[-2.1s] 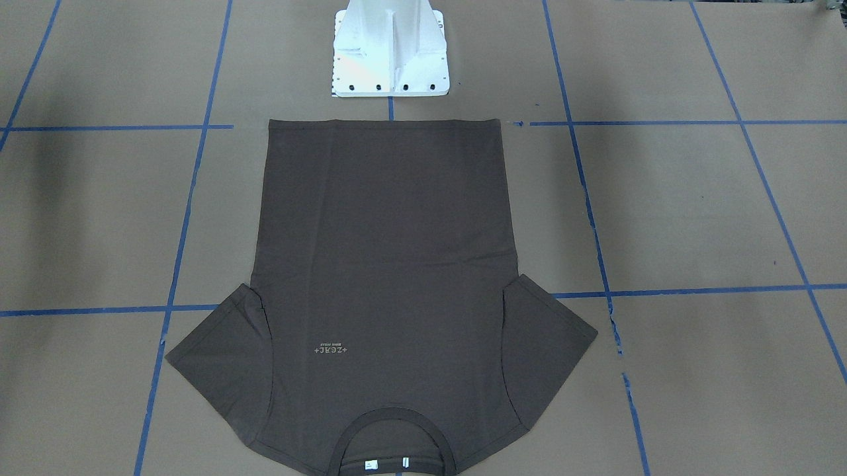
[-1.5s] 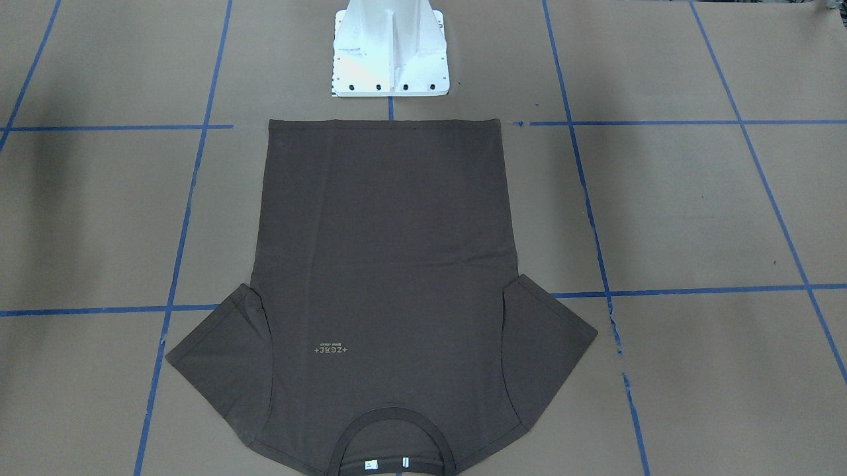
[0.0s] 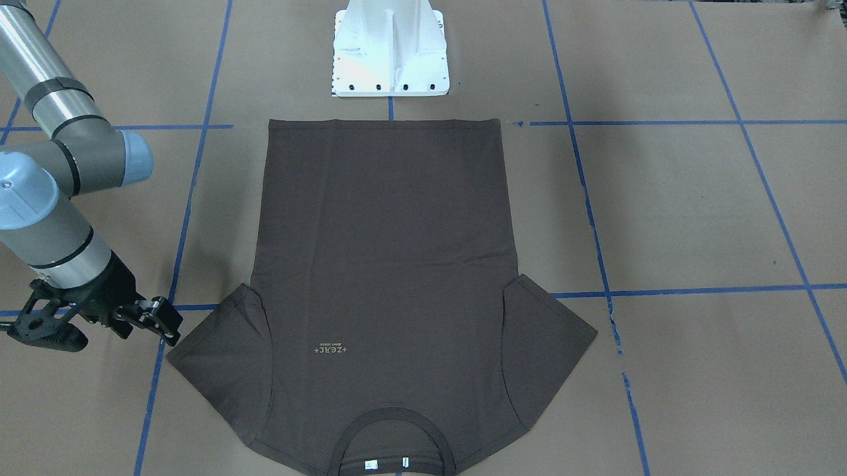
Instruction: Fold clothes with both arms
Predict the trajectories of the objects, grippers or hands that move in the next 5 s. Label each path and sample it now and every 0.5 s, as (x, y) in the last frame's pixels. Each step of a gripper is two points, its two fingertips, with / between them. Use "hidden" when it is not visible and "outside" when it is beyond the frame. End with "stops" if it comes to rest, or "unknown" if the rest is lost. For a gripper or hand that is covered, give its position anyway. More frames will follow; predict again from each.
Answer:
robot's left gripper: outside outside outside outside outside outside outside outside outside (798, 206)/(754, 194) (669, 260)/(623, 259)
robot's right gripper: (175, 338)/(129, 332) (191, 359)/(153, 352) (195, 354)/(164, 348) (188, 355)/(170, 351) (178, 354)/(178, 354) (191, 354)/(190, 354) (263, 340)/(262, 340) (330, 342)/(329, 342) (362, 348)/(333, 346) (344, 340)/(294, 336) (288, 305)/(242, 303)

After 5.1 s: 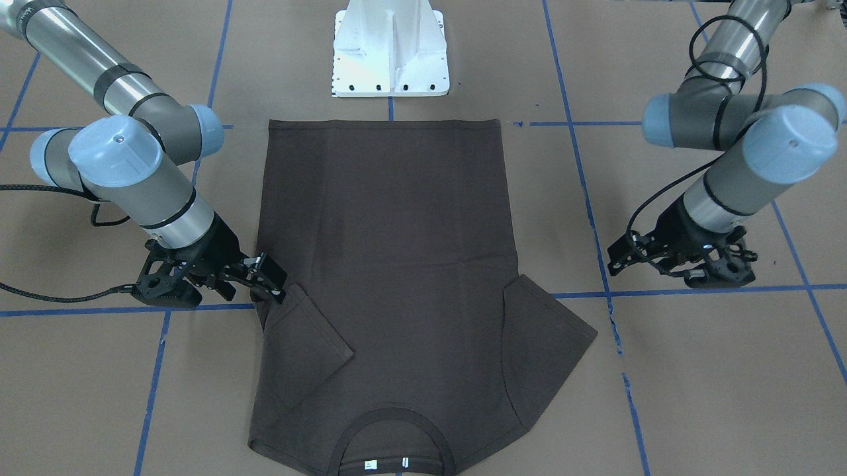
robot's left gripper: (655, 272)/(610, 272) (623, 307)/(584, 312) (608, 324)/(578, 328) (604, 325)/(579, 329) (604, 327)/(579, 332) (603, 328)/(580, 333) (597, 330)/(579, 333) (594, 330)/(579, 333) (585, 333)/(581, 333) (549, 341)/(548, 341) (479, 331)/(478, 331)
robot's right gripper: (281, 300)/(235, 297) (265, 291)/(220, 289) stops

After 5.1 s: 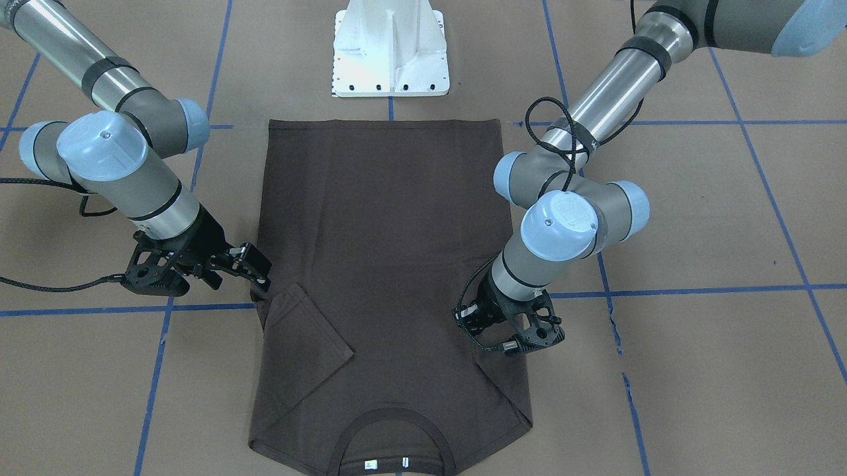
robot's left gripper: (474, 331)/(473, 331) (450, 325)/(441, 327) (423, 238)/(392, 242) (431, 202)/(402, 204) (433, 195)/(404, 196) (433, 195)/(404, 197) (434, 196)/(405, 197) (450, 181)/(423, 182) (492, 131)/(467, 138) (505, 119)/(483, 128) (501, 121)/(488, 127)
robot's right gripper: (267, 289)/(223, 287) (265, 274)/(222, 273) (272, 187)/(233, 186) (300, 140)/(266, 136) (286, 136)/(257, 128) (281, 136)/(264, 130) (278, 132)/(277, 131) (279, 125)/(278, 125) stops

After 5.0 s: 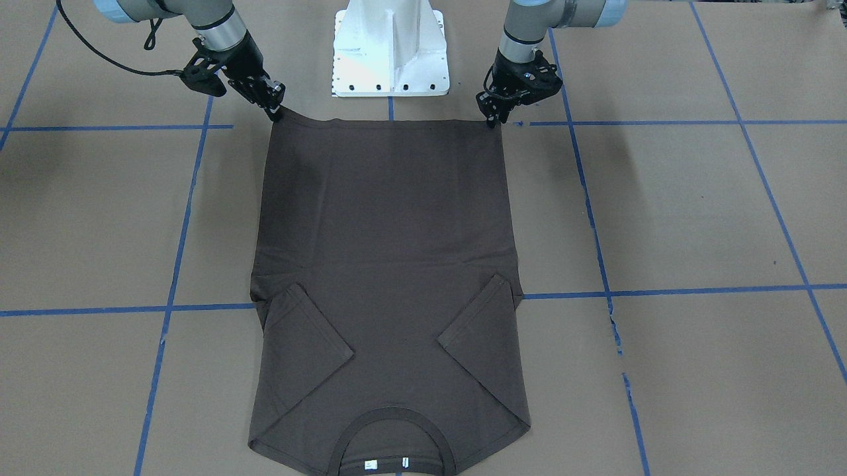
dark brown T-shirt: (388, 300) (388, 299) (388, 273) (389, 244) (390, 274) (392, 304) (393, 308) stops
robot's left gripper: (504, 120)/(486, 127) (492, 120)/(491, 120) (487, 69)/(486, 69) (491, 68)/(491, 68) (511, 167)/(510, 167) (521, 247)/(520, 247) (528, 309)/(527, 309) (552, 334)/(545, 336) (598, 329)/(556, 334) (598, 320)/(550, 322) (597, 316)/(549, 318)
robot's right gripper: (279, 121)/(278, 121) (279, 120)/(279, 119) (276, 82)/(275, 82) (263, 93)/(262, 93) (255, 186)/(254, 186) (263, 278)/(262, 277) (261, 327)/(260, 326) (260, 366)/(250, 359) (264, 372)/(227, 351) (290, 285)/(256, 272) (280, 255)/(248, 243)

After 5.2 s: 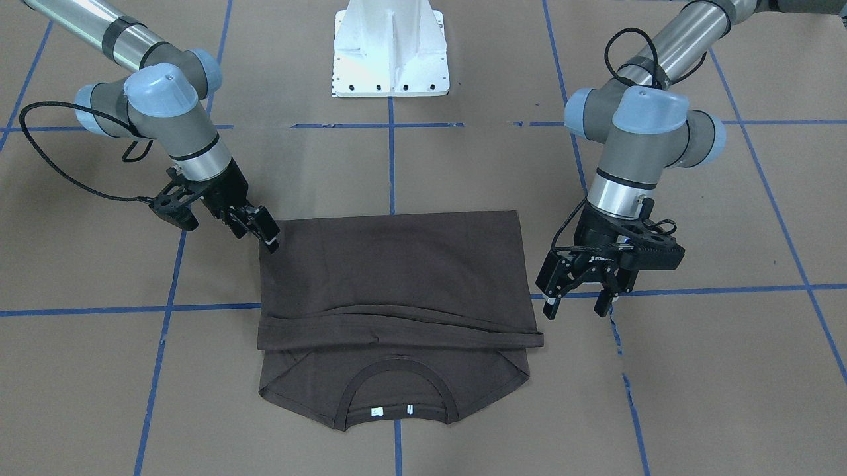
dark brown T-shirt: (394, 313) (394, 313) (394, 310) (393, 307) (360, 236) (346, 202) (345, 195) stops
robot's left gripper: (596, 316)/(549, 317) (598, 316)/(550, 318) (598, 317)/(550, 318) (588, 308)/(540, 308) (525, 232)/(484, 225) (493, 196)/(454, 188) (478, 183)/(441, 182) (475, 169)/(440, 176) (476, 165)/(447, 175) (485, 173)/(461, 183) (488, 177)/(466, 186)
robot's right gripper: (275, 252)/(245, 238) (281, 241)/(256, 228) (271, 230)/(262, 226) (272, 204)/(271, 203) (285, 98)/(284, 98) (299, 54)/(299, 54) (298, 64)/(280, 61) (269, 103)/(240, 95) (243, 135)/(213, 126) (234, 149)/(203, 140) (233, 152)/(202, 143)

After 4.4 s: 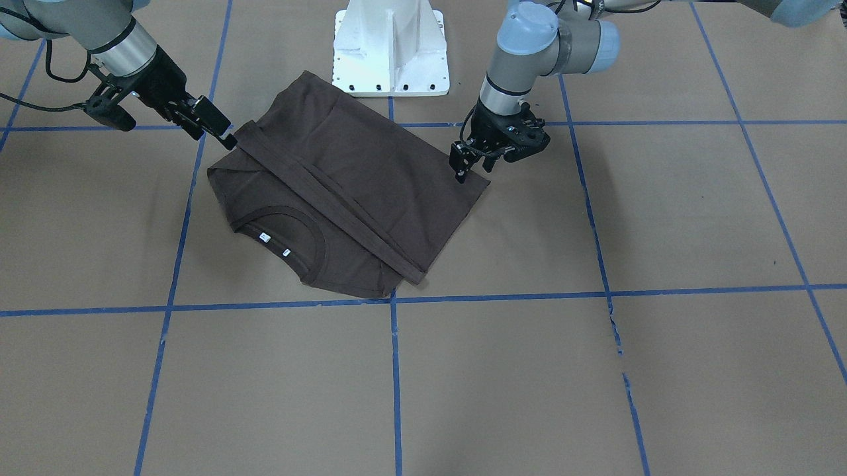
dark brown T-shirt: (344, 189) (344, 189) (344, 189) (344, 189) (357, 207) (376, 233) (390, 254) stops
robot's left gripper: (485, 171)/(459, 181) (487, 177)/(464, 186) (490, 179)/(471, 187) (482, 184)/(479, 185) (498, 190)/(497, 190) (504, 289)/(504, 290) (486, 331)/(474, 336) (497, 251)/(457, 258) (507, 234)/(468, 239) stops
robot's right gripper: (234, 148)/(203, 139) (233, 152)/(202, 143) (231, 153)/(200, 144) (229, 154)/(198, 144) (231, 154)/(201, 144) (240, 151)/(208, 143) (273, 146)/(241, 141) (347, 143)/(307, 136) (377, 147)/(334, 145) stops

